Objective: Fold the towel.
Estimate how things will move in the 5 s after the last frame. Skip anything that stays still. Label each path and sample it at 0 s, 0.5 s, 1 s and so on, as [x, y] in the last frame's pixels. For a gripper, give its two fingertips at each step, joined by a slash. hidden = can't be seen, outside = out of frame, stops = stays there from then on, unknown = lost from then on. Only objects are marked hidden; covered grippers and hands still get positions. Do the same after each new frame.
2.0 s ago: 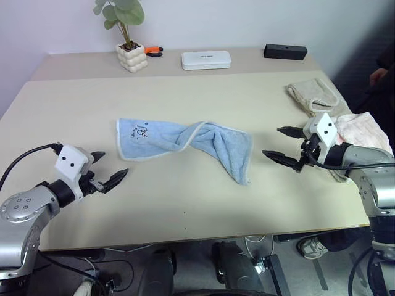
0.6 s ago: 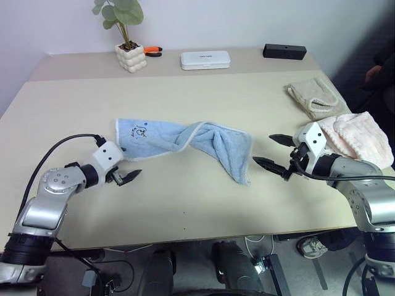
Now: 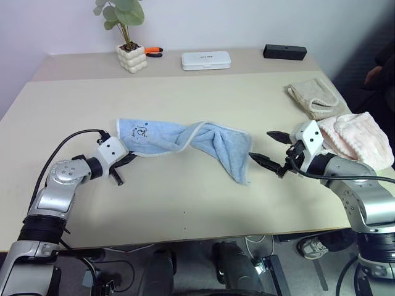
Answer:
light blue towel: [187, 142] [181, 148] [178, 148] [178, 134] [169, 66] [168, 136] [171, 158] stops
left gripper: [135, 152]/[137, 155] [123, 174]/[126, 176] [121, 175]/[123, 177] [112, 155]/[115, 157] [63, 56]/[65, 59] [65, 137]/[68, 140] [83, 145]/[86, 147] [95, 144]/[98, 145] [84, 138]/[95, 142] [65, 128]/[88, 135] [184, 155]/[195, 178]
right gripper: [266, 133]/[248, 153] [254, 118]/[236, 132] [246, 125]/[232, 135] [244, 112]/[242, 115] [265, 24]/[263, 27] [259, 120]/[257, 124] [251, 142]/[249, 146] [247, 138]/[245, 141] [257, 131]/[249, 139] [276, 126]/[258, 142] [250, 176]/[236, 178]

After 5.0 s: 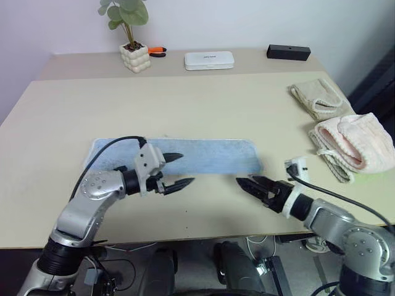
light blue towel: [172, 155] [175, 154] [197, 154] [201, 156] [194, 157] [188, 157] [188, 157] [188, 157] [186, 157] [176, 157] [168, 158]
left gripper: [184, 155]/[195, 178] [184, 163]/[196, 186] [182, 161]/[195, 183] [171, 157]/[185, 176] [157, 160]/[172, 178] [141, 165]/[158, 180] [134, 180]/[153, 186] [141, 180]/[157, 173] [139, 164]/[143, 161] [141, 162]/[145, 164] [153, 167]/[161, 176]
right gripper: [250, 176]/[236, 178] [237, 154]/[235, 150] [268, 143]/[266, 140] [260, 136]/[257, 135] [234, 141]/[229, 148] [218, 136]/[215, 141] [208, 152]/[204, 157] [202, 127]/[191, 158] [199, 135]/[189, 166] [201, 140]/[191, 171] [206, 143]/[195, 173]

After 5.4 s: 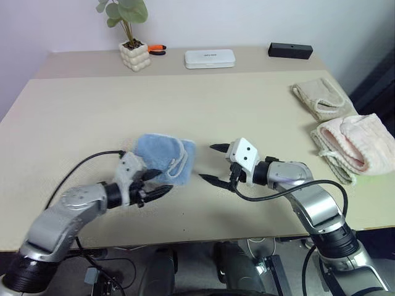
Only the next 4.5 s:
light blue towel: [162, 158] [163, 160] [162, 160] [162, 160] [161, 160] [159, 160] [160, 157] [256, 125] [280, 125] [282, 127]
left gripper: [163, 171]/[173, 186] [153, 163]/[159, 169] [152, 161]/[154, 163] [138, 156]/[146, 158] [124, 151]/[137, 154] [116, 148]/[132, 153] [119, 150]/[135, 155] [137, 147]/[152, 153] [138, 143]/[153, 149] [122, 140]/[138, 145]
right gripper: [209, 146]/[198, 174] [189, 153]/[183, 166] [176, 160]/[173, 163] [185, 158]/[176, 162] [194, 155]/[179, 162] [183, 159]/[174, 160] [176, 154]/[173, 152] [269, 122]/[267, 119] [300, 132]/[296, 128] [313, 123]/[304, 118]

